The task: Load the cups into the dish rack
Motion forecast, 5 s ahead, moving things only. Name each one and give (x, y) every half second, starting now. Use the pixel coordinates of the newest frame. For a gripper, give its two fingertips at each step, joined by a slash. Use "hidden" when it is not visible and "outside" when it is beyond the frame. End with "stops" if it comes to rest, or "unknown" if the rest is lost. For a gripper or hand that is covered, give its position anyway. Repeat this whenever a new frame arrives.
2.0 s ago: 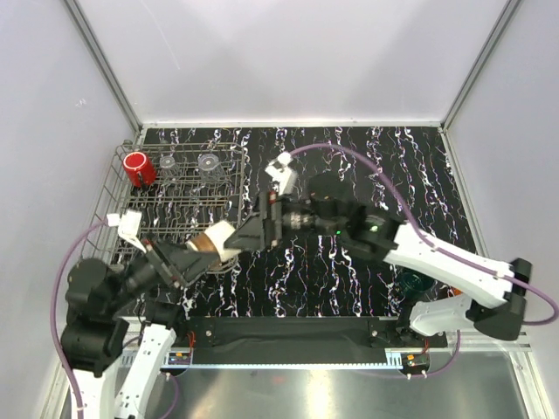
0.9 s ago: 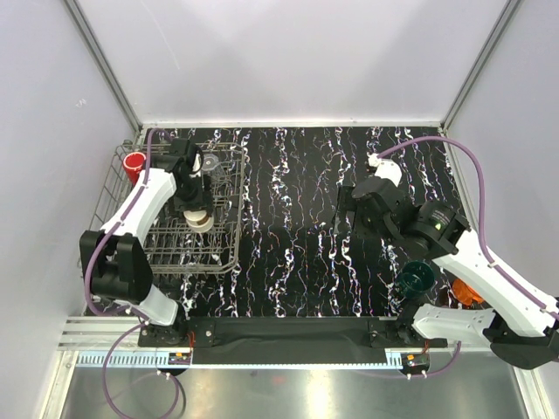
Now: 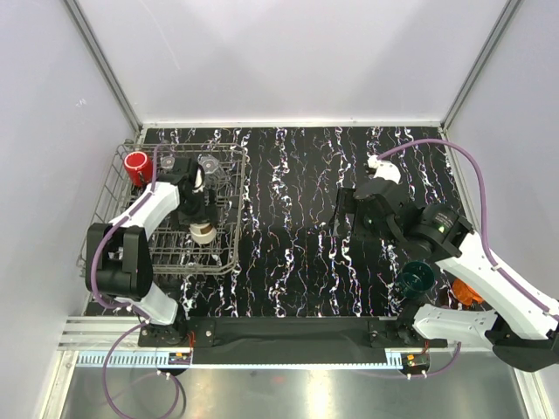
orange mug: (466, 291) (466, 291) (466, 291) (466, 291) (466, 291) (466, 291) hidden (459, 287) (452, 273) (443, 237) (412, 190)
robot's left gripper: (191, 231)/(218, 227) (183, 221)/(212, 215) (181, 240)/(206, 232) (189, 257)/(213, 249) (191, 257)/(215, 249) (191, 260)/(216, 253) (192, 260)/(216, 253) (192, 261)/(216, 254) (192, 261)/(216, 255) (198, 259)/(220, 253) (207, 256)/(225, 250)
robot's right gripper: (331, 223)/(365, 225) (330, 223)/(364, 224) (335, 211)/(369, 219) (399, 198)/(421, 220) (452, 232)/(463, 257) (464, 252)/(471, 274) (463, 265)/(467, 281) (462, 272)/(462, 272) (459, 261)/(459, 261) (440, 225)/(440, 225) (416, 172)/(416, 173)

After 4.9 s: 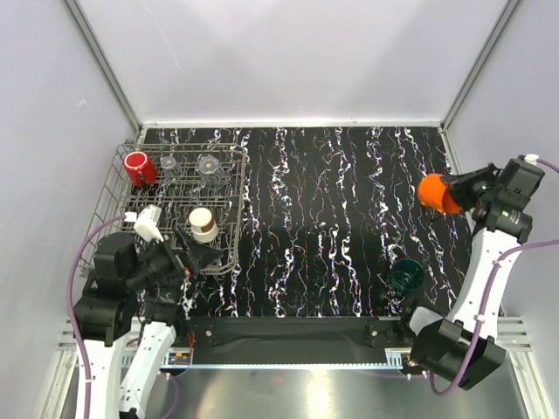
orange mug: (439, 194) (332, 177) (274, 183) (236, 194) (218, 196) (218, 201) (205, 202) (183, 208) (168, 217) (164, 222) (164, 227)
robot's left gripper: (203, 258)/(222, 252) (216, 246)/(225, 246) (218, 223)/(223, 226) (229, 222)/(232, 229) (234, 220)/(236, 222) (233, 228)/(234, 228) (222, 228)/(223, 228) (191, 233)/(194, 232) (175, 245)/(178, 244) (170, 244)/(173, 243) (175, 246)/(178, 244)
robot's right gripper: (442, 180)/(442, 180) (333, 161)/(333, 161) (277, 175)/(277, 175) (244, 176)/(244, 176) (225, 184)/(225, 184) (227, 189)/(227, 191) (249, 196)/(261, 208) (294, 213)/(322, 218) (308, 216)/(337, 220) (319, 223)/(349, 224) (319, 226)/(349, 227)

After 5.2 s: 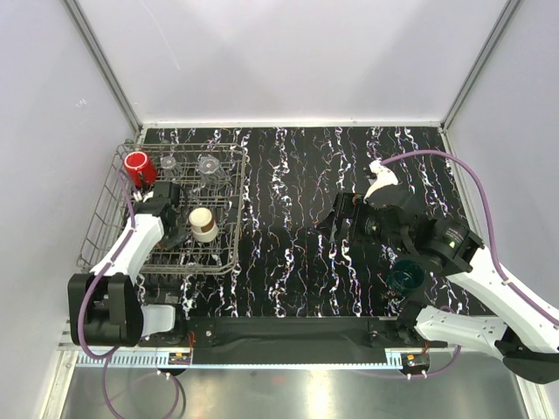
robot's left gripper: (176, 247)/(179, 246) (176, 248)/(182, 244) (166, 253)/(190, 236) (164, 254)/(189, 235) (161, 251)/(185, 229) (180, 246)/(201, 226) (212, 252)/(231, 239) (243, 271)/(265, 266) (249, 269)/(270, 267) (242, 273)/(261, 271) (245, 271)/(264, 269)
robot's right gripper: (319, 226)/(349, 228) (319, 228)/(350, 229) (319, 228)/(349, 230) (317, 228)/(348, 229) (317, 229)/(347, 231) (307, 230)/(339, 234) (319, 232)/(351, 241) (385, 231)/(410, 249) (398, 248)/(413, 264) (400, 264)/(403, 269) (395, 265)/(396, 265)

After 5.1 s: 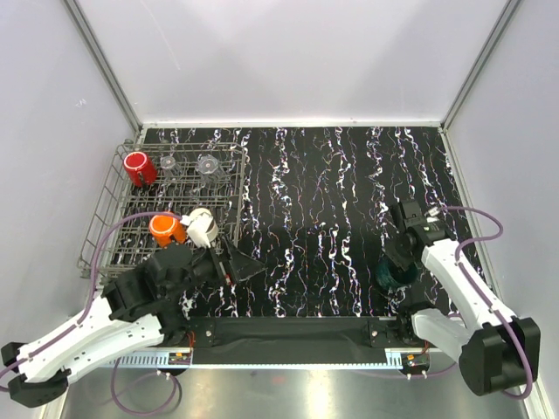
dark green mug: (397, 272) (358, 242) (341, 229) (340, 229) (341, 230) (343, 234) (337, 235) (303, 233) (225, 220) (178, 205) (143, 195)
robot's left gripper: (247, 269)/(265, 266) (269, 266)/(283, 263) (299, 268)/(306, 269) (315, 274)/(323, 287) (329, 266)/(339, 289) (346, 256)/(353, 271) (349, 259)/(350, 261) (314, 257)/(316, 259) (212, 242)/(215, 242) (208, 227)/(211, 226) (162, 212)/(165, 210)
robot's right gripper: (388, 260)/(389, 260) (348, 231)/(348, 231) (346, 218)/(346, 218) (348, 219)/(348, 219) (351, 218)/(351, 219) (353, 224)/(353, 224) (355, 225)/(355, 225) (355, 221)/(347, 232) (349, 221)/(350, 234) stops

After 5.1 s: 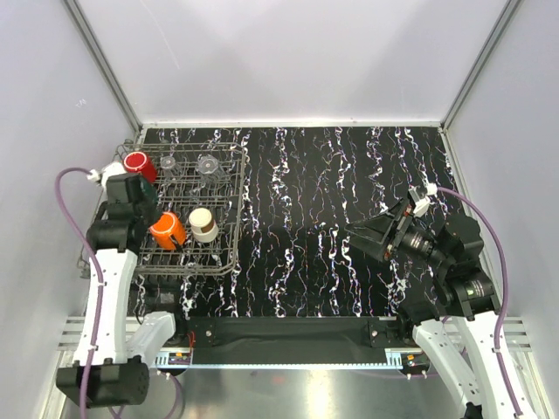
dark green mug: (138, 194) hidden hidden hidden hidden (125, 237) (123, 237) (122, 237) hidden hidden (121, 237)
robot's left gripper: (149, 215)/(153, 213) (132, 246)/(135, 244) (134, 249)/(137, 246) (138, 252)/(141, 249) (140, 253)/(143, 251) (135, 256)/(146, 245) (133, 254)/(147, 241) (127, 250)/(142, 235) (125, 239)/(140, 225) (162, 202)/(176, 196) (214, 205)/(233, 210)
robot's right gripper: (346, 225)/(350, 238) (346, 233)/(350, 245) (345, 233)/(350, 247) (343, 230)/(348, 245) (343, 229)/(348, 243) (343, 228)/(348, 242) (343, 227)/(347, 241) (342, 226)/(347, 241) (341, 227)/(346, 242) (339, 230)/(346, 245) (339, 240)/(354, 256)

